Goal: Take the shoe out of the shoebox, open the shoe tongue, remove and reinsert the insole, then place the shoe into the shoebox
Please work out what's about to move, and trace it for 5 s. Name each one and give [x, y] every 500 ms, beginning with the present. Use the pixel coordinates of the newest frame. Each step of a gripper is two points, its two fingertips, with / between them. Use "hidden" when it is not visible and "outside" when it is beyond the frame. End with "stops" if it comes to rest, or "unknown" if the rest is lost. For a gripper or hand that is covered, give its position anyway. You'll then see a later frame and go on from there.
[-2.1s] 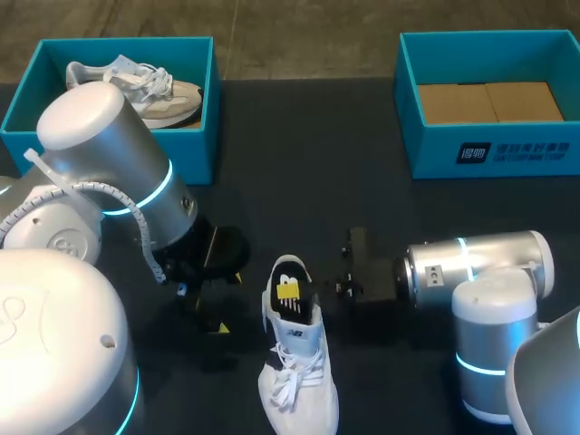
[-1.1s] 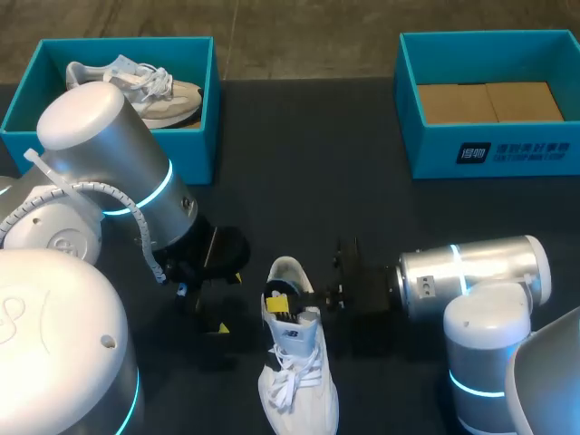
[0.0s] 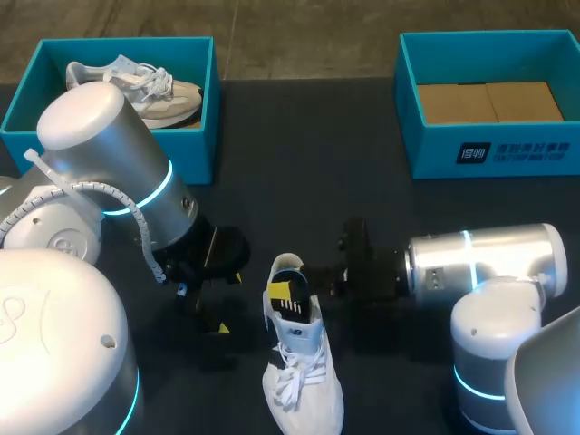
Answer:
robot's left gripper: [234, 286]/[224, 331] [234, 286]/[224, 331] [234, 286]/[224, 331] [235, 285]/[225, 330] [206, 256]/[188, 297] [168, 226]/[141, 267] [151, 209]/[122, 249] [130, 186]/[97, 225] [121, 177]/[77, 211] [113, 171]/[71, 206] [109, 170]/[69, 205]
robot's right gripper: [269, 292]/[278, 281] [277, 286]/[292, 273] [292, 277]/[316, 263] [296, 269]/[323, 257] [287, 274]/[316, 261] [284, 268]/[304, 262] [288, 262]/[288, 262] [277, 272]/[277, 272] [269, 279]/[269, 279] [272, 283]/[272, 283] [277, 286]/[277, 286]

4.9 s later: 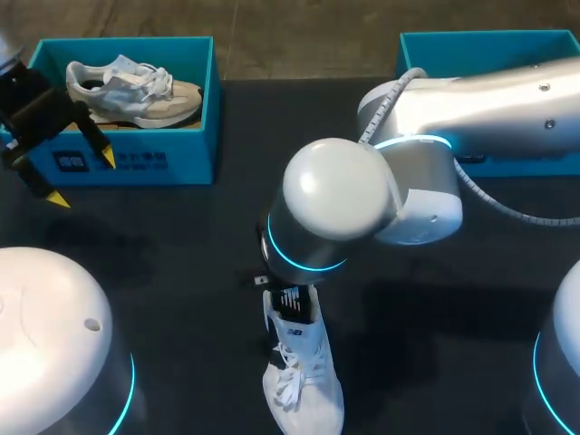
robot's right gripper: [275, 286]/[275, 286] [279, 287]/[279, 287] [278, 284]/[278, 284] [282, 273]/[282, 273] [282, 283]/[282, 283] [280, 276]/[280, 276] [282, 281]/[282, 281] [276, 283]/[276, 283] [281, 291]/[281, 291] [285, 288]/[285, 288] [288, 282]/[288, 282]

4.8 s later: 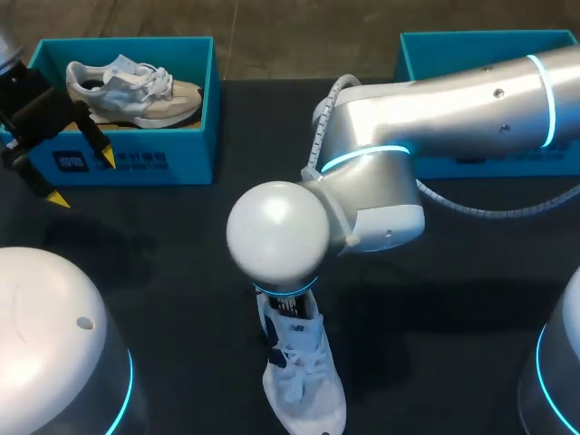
robot's right gripper: [287, 279]/[287, 279] [284, 294]/[284, 294] [276, 292]/[276, 292] [279, 309]/[279, 309] [287, 307]/[287, 307] [289, 306]/[292, 306] [278, 314]/[298, 313] [259, 324]/[311, 318] [262, 330]/[316, 323] stops

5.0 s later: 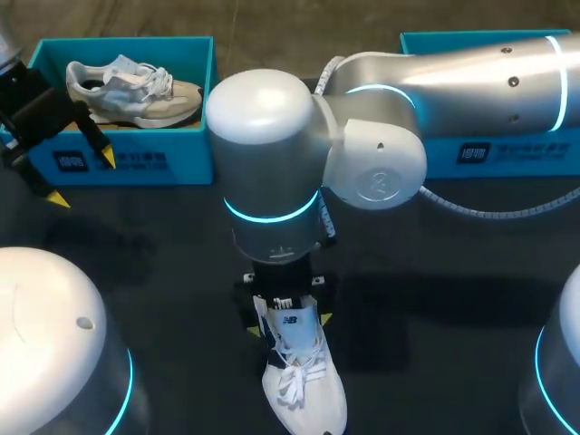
robot's right gripper: [261, 331]/[317, 321] [266, 348]/[323, 334] [270, 366]/[315, 351] [283, 345]/[303, 339] [289, 329]/[305, 325] [283, 315]/[300, 312] [283, 311]/[300, 307] [255, 301]/[297, 273] [251, 305]/[278, 259] [261, 281]/[263, 231] [262, 275]/[251, 228]

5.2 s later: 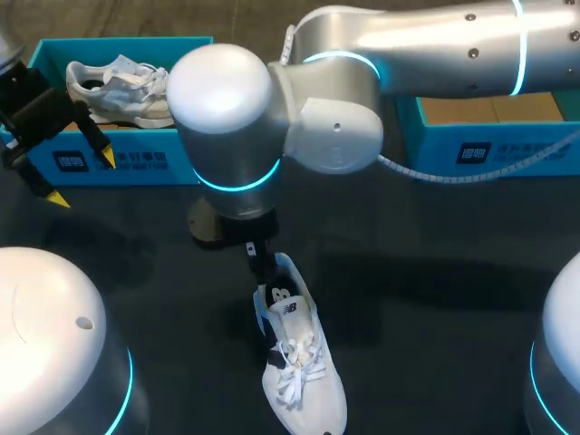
white sneaker with black patches: [300, 348] [300, 348] [300, 348] [301, 347] [304, 341] [307, 335] [312, 319] [318, 288] [334, 246] [381, 169] [404, 146]
black insole with white logo: [296, 347] [296, 347] [296, 347] [297, 346] [300, 340] [303, 334] [308, 319] [315, 289] [330, 247] [376, 171] [400, 149]
robot's right gripper: [267, 277]/[257, 231] [277, 276]/[265, 232] [284, 282]/[272, 241] [282, 284]/[270, 245] [281, 283]/[275, 262] [281, 279]/[280, 273] [286, 229]/[284, 223] [290, 213]/[288, 206] [301, 164]/[299, 158] [345, 92]/[342, 87] [354, 86]/[351, 80]

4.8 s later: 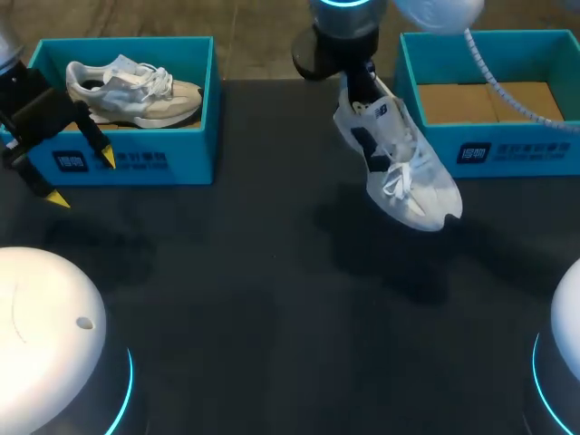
white sneaker with black patches: [397, 152] [415, 138] [459, 83] [475, 59] [478, 46] [489, 43] [468, 57] [465, 59] [466, 57] [468, 56] [481, 53]
black insole with white logo: [392, 155] [411, 140] [454, 88] hidden hidden hidden hidden hidden hidden hidden hidden
robot's right gripper: [353, 86]/[350, 80] [370, 68]/[367, 62] [414, 25]/[411, 20] outside outside outside [493, 7]/[495, 2] [502, 24]/[507, 21] [527, 25]/[534, 22] [538, 38]/[545, 36] [560, 38]/[567, 36]

